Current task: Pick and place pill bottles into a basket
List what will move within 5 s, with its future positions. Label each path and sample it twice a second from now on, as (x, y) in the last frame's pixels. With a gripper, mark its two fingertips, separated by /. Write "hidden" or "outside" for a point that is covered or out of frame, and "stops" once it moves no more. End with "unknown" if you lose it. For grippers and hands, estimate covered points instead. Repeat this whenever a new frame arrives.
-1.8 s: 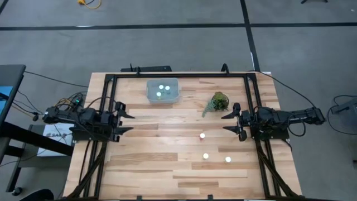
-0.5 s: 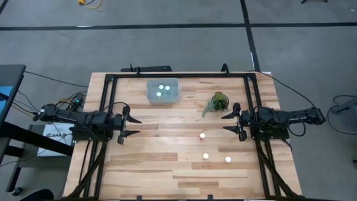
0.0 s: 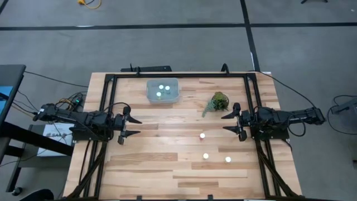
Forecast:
pink pill bottle with white cap: (202, 137) (202, 137) (202, 137) (202, 137) (202, 137) (202, 137) (202, 137) (202, 137) (202, 137) (201, 136) (196, 127)
robot's right gripper: (223, 127)/(221, 118) (222, 127)/(222, 118) (224, 125)/(222, 116) (227, 120)/(225, 111) (221, 112)/(222, 103) (207, 120)/(208, 111) (205, 134)/(204, 126) (205, 138)/(205, 129) (202, 142)/(202, 134) (200, 138)/(200, 133) (194, 131)/(194, 127)

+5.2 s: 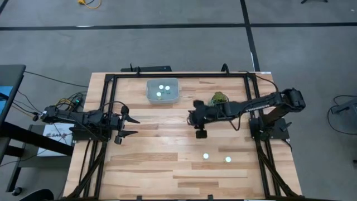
pink pill bottle with white cap: (192, 119) (180, 86) (171, 89) hidden hidden hidden hidden hidden hidden hidden hidden
robot's right gripper: (188, 123)/(188, 119) (179, 88)/(179, 83) (171, 90)/(171, 86) (169, 95)/(169, 91) (168, 97)/(169, 94) (168, 96)/(170, 93) (168, 98)/(169, 95) (169, 99)/(170, 95) (168, 99)/(170, 95) (166, 98)/(166, 93) (187, 119)/(187, 110)

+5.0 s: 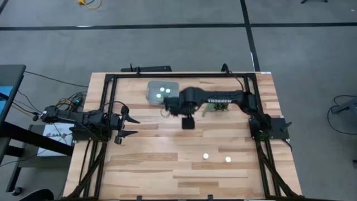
robot's right gripper: (187, 119)/(187, 110) (194, 145)/(194, 133) (202, 160)/(205, 149) (206, 165)/(209, 155) (206, 160)/(209, 150) (192, 165)/(199, 157) (182, 164)/(192, 160) (190, 163)/(200, 162) (189, 160)/(198, 160) (193, 164)/(202, 159) (201, 163)/(204, 153)

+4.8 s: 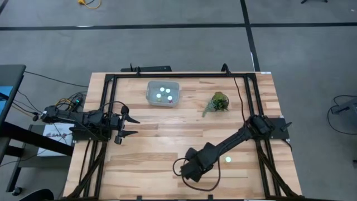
robot's right gripper: (199, 167)/(204, 157) (202, 161)/(202, 150) (198, 159)/(197, 150) (195, 158)/(194, 150) (196, 159)/(195, 151) (194, 154)/(194, 150) (182, 135)/(182, 131) (174, 104)/(174, 100) (178, 90)/(177, 87) (181, 86)/(178, 83) (178, 86)/(175, 84)

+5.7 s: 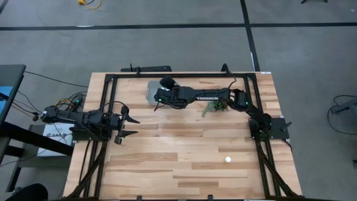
robot's right gripper: (176, 85)/(172, 81) (177, 83)/(173, 78) (183, 94)/(184, 88) (197, 126)/(201, 119) (210, 150)/(217, 144) (225, 163)/(233, 158) (225, 165)/(233, 159) (224, 163)/(232, 157) (225, 161)/(229, 158) (225, 161)/(228, 158) (217, 151)/(220, 148)

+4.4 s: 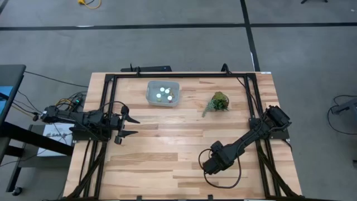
robot's right gripper: (225, 161)/(229, 158) (220, 154)/(223, 151) (200, 131)/(203, 129) (177, 104)/(180, 102) (175, 95)/(177, 92) (172, 90)/(175, 88) (174, 87)/(176, 84) (173, 88)/(177, 84) (171, 99)/(174, 93) (182, 121)/(183, 114) (202, 139)/(202, 132)

